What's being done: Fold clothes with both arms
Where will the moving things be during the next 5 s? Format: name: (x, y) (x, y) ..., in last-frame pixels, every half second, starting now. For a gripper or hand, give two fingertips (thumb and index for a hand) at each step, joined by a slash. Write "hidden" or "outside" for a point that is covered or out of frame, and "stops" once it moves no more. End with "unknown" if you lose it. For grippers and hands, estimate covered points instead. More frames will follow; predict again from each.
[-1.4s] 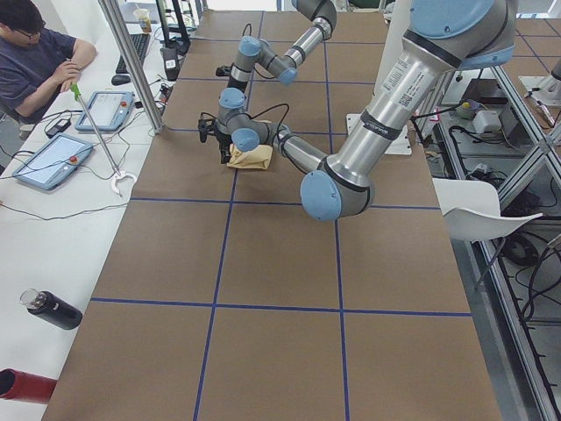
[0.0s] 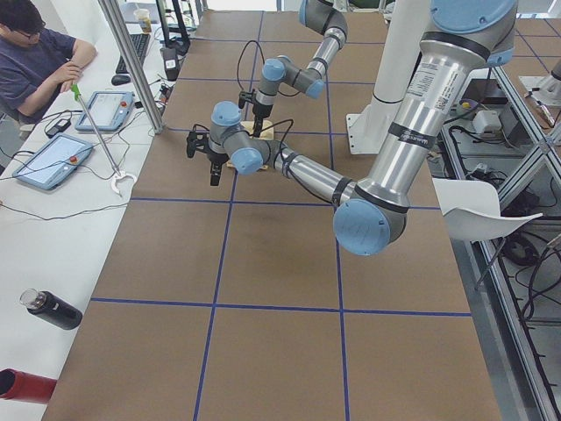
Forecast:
human hand on the left: (75, 64)/(81, 71) (73, 54)/(78, 60) (71, 44)/(75, 48) (71, 33)/(74, 37) (77, 23)/(81, 28) (71, 45)/(75, 50) (65, 67)/(68, 72) (58, 87)/(61, 93) (49, 102)/(50, 109) stops
human hand on the right: (67, 82)/(63, 90) (66, 54)/(63, 58) (65, 26)/(64, 25) (66, 4)/(65, 0) (69, 6)/(70, 3) (70, 31)/(71, 30) (71, 55)/(72, 58) (71, 72)/(73, 77) outside outside outside
robot's left gripper: (214, 186)/(216, 166) (216, 188)/(218, 167) (216, 189)/(218, 168) (222, 167)/(222, 147) (239, 143)/(240, 126) (242, 141)/(243, 129) (248, 137)/(248, 137) (255, 141)/(255, 140) (255, 142)/(255, 142) (245, 144)/(245, 144) (231, 142)/(231, 142)
robot's right gripper: (251, 145)/(252, 132) (240, 145)/(240, 131) (215, 129)/(218, 116) (205, 119)/(208, 107) (206, 112)/(208, 100) (206, 109)/(209, 98) stops

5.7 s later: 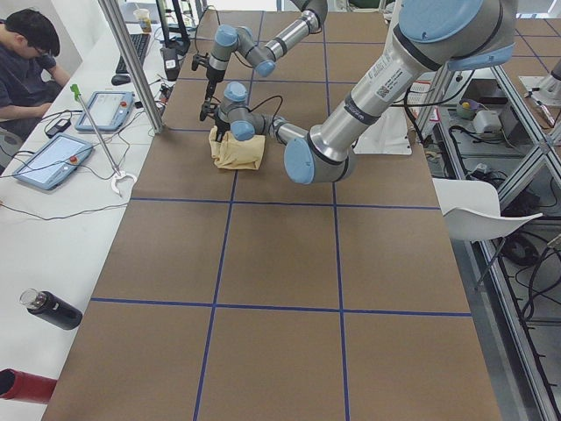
human hand on the left: (50, 104)/(48, 110) (50, 104)/(48, 110) (50, 104)/(48, 110) (50, 105)/(48, 110) (49, 106)/(48, 111) (50, 105)/(48, 110) (50, 104)/(48, 109) (50, 104)/(48, 109) (49, 107)/(47, 112) (48, 109)/(46, 115) (43, 116)/(41, 122)
robot's left gripper: (217, 142)/(217, 142) (198, 146)/(198, 146) (190, 143)/(190, 143) (194, 162)/(196, 157) (186, 198)/(199, 180) (175, 236)/(192, 216) (184, 268)/(201, 247) (190, 289)/(209, 265) (193, 313)/(214, 286) (208, 313)/(226, 283) (230, 303)/(240, 271)
robot's right gripper: (207, 105)/(210, 94) (207, 103)/(210, 93) (212, 92)/(216, 82) (227, 78)/(231, 68) (237, 60)/(241, 50) (248, 51)/(252, 42) (255, 39)/(257, 30) (269, 23)/(269, 15) (284, 13)/(284, 7) (289, 11)/(290, 6) (290, 11)/(292, 6)

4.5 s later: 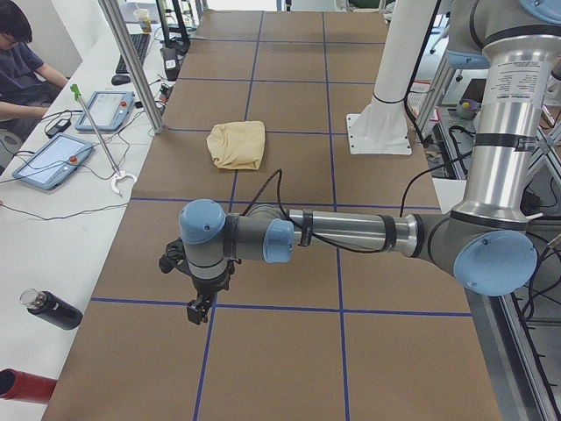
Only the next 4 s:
human hand on the left: (48, 109)/(46, 114) (43, 115)/(41, 121) (38, 122)/(36, 128) stops
robot's left gripper: (207, 315)/(225, 286) (228, 302)/(238, 271) (239, 309)/(248, 277) stops

